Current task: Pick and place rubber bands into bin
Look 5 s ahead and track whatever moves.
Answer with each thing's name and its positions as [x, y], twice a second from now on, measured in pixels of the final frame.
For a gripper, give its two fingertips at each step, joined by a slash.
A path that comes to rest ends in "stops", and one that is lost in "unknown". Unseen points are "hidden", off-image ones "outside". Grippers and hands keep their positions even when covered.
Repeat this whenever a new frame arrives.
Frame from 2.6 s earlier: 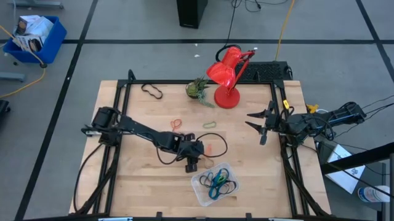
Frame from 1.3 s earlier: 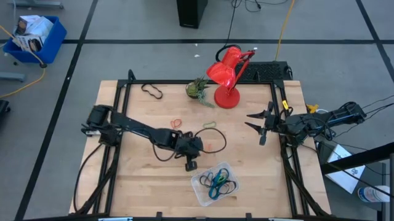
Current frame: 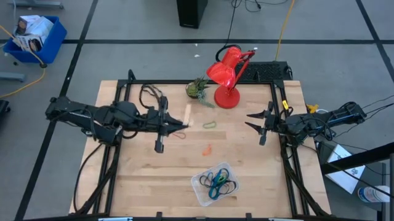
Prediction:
wide beige rubber band: [188, 116] [207, 144] [227, 171] [225, 174] [223, 175] hidden hidden hidden [215, 178] stops
robot's left gripper: [189, 125]/[189, 125] [212, 150]/[212, 150] [217, 174]/[217, 174] [212, 185]/[212, 186] [213, 183]/[213, 185] [213, 181]/[213, 185] [215, 179]/[216, 188] [217, 167]/[217, 177] [219, 147]/[219, 158] [213, 137]/[216, 145] [209, 136]/[214, 143]

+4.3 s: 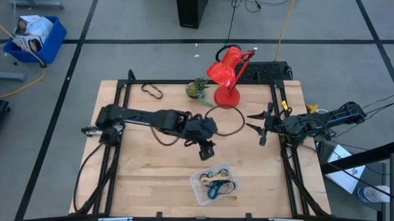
small orange rubber band: hidden [207, 150] hidden hidden hidden hidden hidden hidden hidden [203, 143] hidden
robot's left gripper: [212, 135]/[215, 144] [211, 137]/[216, 144] [205, 137]/[210, 144] [205, 144]/[211, 150] [205, 146]/[209, 152] [207, 149]/[207, 149] [210, 146]/[210, 146] [208, 120]/[208, 120] [194, 112]/[194, 112] [214, 159]/[214, 159] [221, 189]/[220, 189]

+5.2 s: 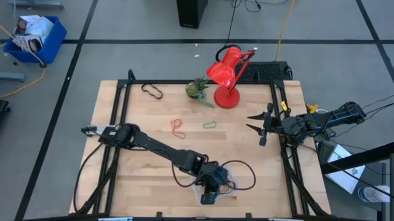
robot's left gripper: [220, 190]/[220, 191] [218, 189]/[218, 189] [219, 187]/[219, 189] [217, 178]/[217, 181] [197, 136]/[197, 139] [179, 115]/[180, 118] [182, 120]/[181, 123] [180, 130]/[179, 132] stops

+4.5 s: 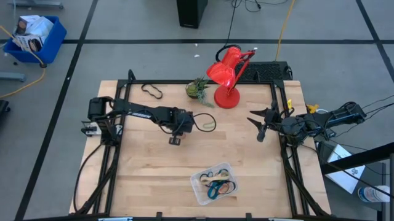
thin red rubber band: [178, 129] [178, 129] [178, 129] [178, 129] hidden hidden hidden hidden [188, 125] [190, 126] [195, 133]
robot's left gripper: [183, 128]/[183, 130] [182, 129]/[182, 132] [184, 125]/[184, 134] [184, 130]/[182, 138] [182, 133]/[181, 139] [182, 136]/[181, 138] [183, 136]/[183, 136] [190, 123]/[190, 124] [187, 116]/[187, 116] [186, 117]/[186, 117] [192, 125]/[192, 125]

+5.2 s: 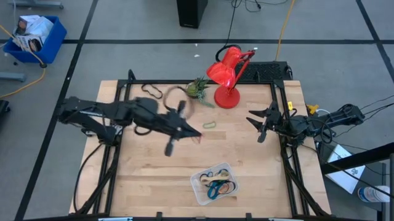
thin red rubber band: [198, 138] [217, 173] [222, 183] [223, 187] [221, 187] stops
robot's left gripper: [202, 134]/[202, 134] [221, 168]/[221, 168] [223, 184]/[223, 184] [219, 185]/[219, 185] [220, 183]/[220, 183] [218, 185]/[218, 191] [222, 172]/[221, 179] [215, 152]/[212, 161] [171, 109]/[176, 115] [177, 107]/[182, 112] [179, 120]/[183, 125]

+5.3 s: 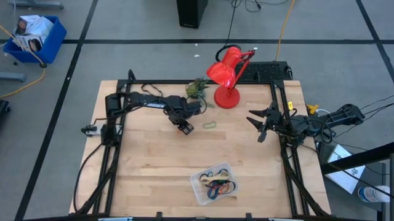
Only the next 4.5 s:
bright orange rubber band: [182, 129] [182, 129] [183, 126] [177, 109] [180, 116] [196, 144] [211, 174] [215, 188] [217, 188] [220, 187]
robot's left gripper: [177, 123]/[181, 127] [179, 126]/[180, 127] [181, 122]/[181, 122] [173, 103]/[173, 103] [169, 99]/[169, 99] [193, 139]/[193, 139] [212, 167]/[212, 167] [214, 182]/[214, 182] stops

